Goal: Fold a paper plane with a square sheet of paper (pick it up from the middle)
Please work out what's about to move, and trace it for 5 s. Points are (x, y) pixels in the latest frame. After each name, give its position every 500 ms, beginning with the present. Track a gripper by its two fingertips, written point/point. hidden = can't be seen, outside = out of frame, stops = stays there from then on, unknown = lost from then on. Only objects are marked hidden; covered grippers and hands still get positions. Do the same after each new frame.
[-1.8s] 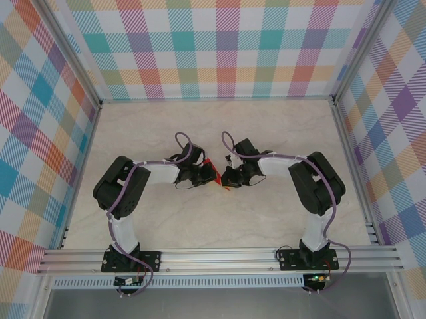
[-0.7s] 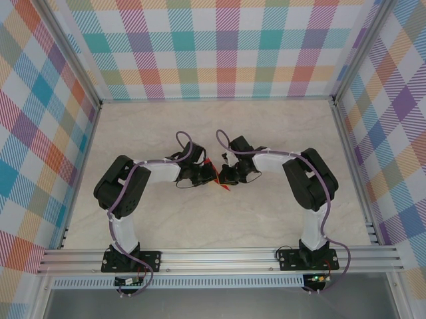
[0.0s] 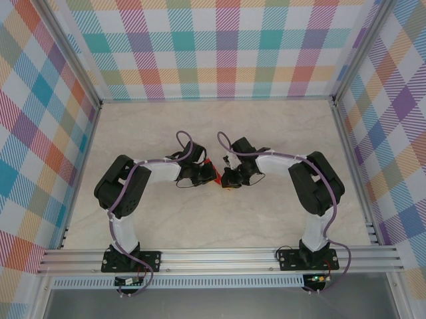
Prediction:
robot's left gripper: (215, 179)/(216, 178) (215, 179)/(216, 178) (215, 178)/(216, 178) (215, 178)/(216, 178) (219, 176)/(220, 176) (221, 184)/(222, 184) (219, 179)/(220, 179) (217, 177)/(218, 177) (213, 174)/(213, 174) (205, 169)/(206, 169) (197, 164)/(198, 164)

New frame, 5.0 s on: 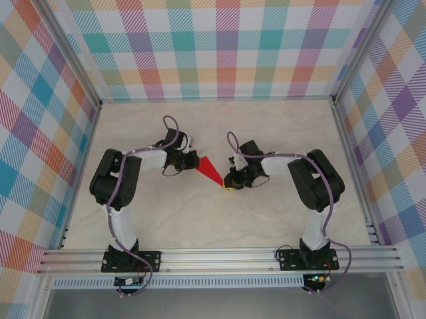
robot's left gripper: (197, 164)/(198, 164) (194, 162)/(195, 162) (184, 158)/(185, 157) (201, 162)/(202, 161) (218, 180)/(219, 180) (210, 174)/(211, 174) (192, 164)/(192, 164) (183, 160)/(183, 160) (205, 165)/(205, 165) (208, 173)/(209, 173) (208, 171)/(208, 171)

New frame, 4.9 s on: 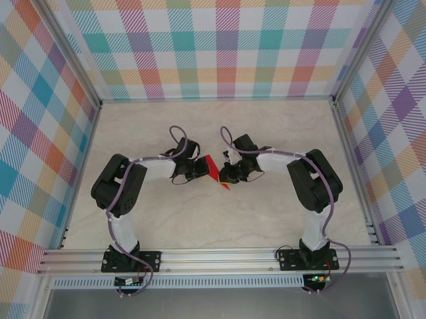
red paper plane: (210, 169) (210, 169) (210, 169) (210, 169) (210, 169) (210, 170) (211, 172) (211, 174) (214, 174) (221, 172) (228, 171)
robot's left gripper: (208, 172)/(208, 172) (207, 171)/(207, 171) (207, 171)/(207, 170) (205, 163)/(212, 162) (208, 162)/(220, 162) (204, 166)/(214, 167) (202, 169)/(210, 169) (199, 174)/(206, 173) (202, 169)/(202, 169) (214, 158)/(214, 158) (226, 165)/(226, 165)
robot's right gripper: (219, 182)/(220, 182) (222, 185)/(223, 185) (231, 192)/(232, 192) (245, 173)/(261, 175) (255, 177)/(277, 180) (257, 177)/(280, 180) (257, 179)/(280, 182) (257, 180)/(280, 183) (257, 180)/(280, 183) (255, 172)/(277, 178) (241, 171)/(254, 177)

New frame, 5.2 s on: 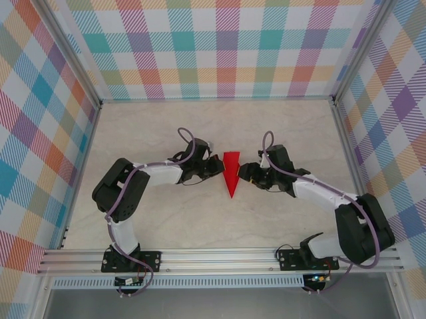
red paper plane: (231, 170) (226, 174) (222, 175) (220, 177) (221, 178) stops
robot's left gripper: (224, 168)/(224, 168) (219, 172)/(219, 171) (215, 174)/(216, 174) (214, 176)/(215, 176) stops
robot's right gripper: (238, 174)/(246, 179) (225, 170)/(234, 174) (223, 172)/(234, 177) (222, 170)/(232, 174) (216, 178)/(225, 180) (218, 180)/(228, 182) (217, 187)/(227, 189) (218, 189)/(228, 190) (219, 189)/(229, 189) (223, 188)/(230, 188) (224, 186)/(227, 186)

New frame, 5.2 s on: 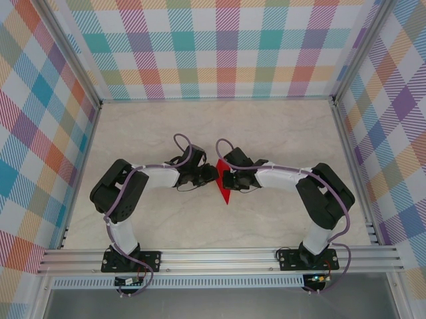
red paper plane: (224, 179) (225, 178) (225, 179) (225, 178) (220, 164) (218, 153) stops
robot's left gripper: (214, 178)/(217, 176) (184, 173)/(198, 167) (170, 177)/(187, 170) (162, 179)/(182, 170) (153, 183)/(174, 173) (152, 183)/(173, 173) (152, 184)/(173, 174) (152, 182)/(174, 171) (141, 166)/(164, 156) (114, 173)/(137, 162) (121, 168)/(144, 161)
robot's right gripper: (225, 184)/(227, 184) (226, 183)/(228, 183) (224, 186)/(228, 186) (224, 185)/(227, 185) (219, 166)/(220, 166) (219, 159)/(222, 159) (216, 159)/(221, 159) (212, 151)/(223, 151) (236, 136)/(261, 140) (296, 157)/(320, 166) (287, 158)/(310, 162)

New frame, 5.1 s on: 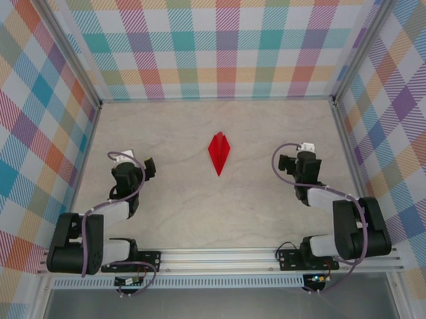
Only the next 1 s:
robot's left gripper: (124, 165)/(147, 159) (132, 163)/(154, 159) (134, 158)/(156, 155)

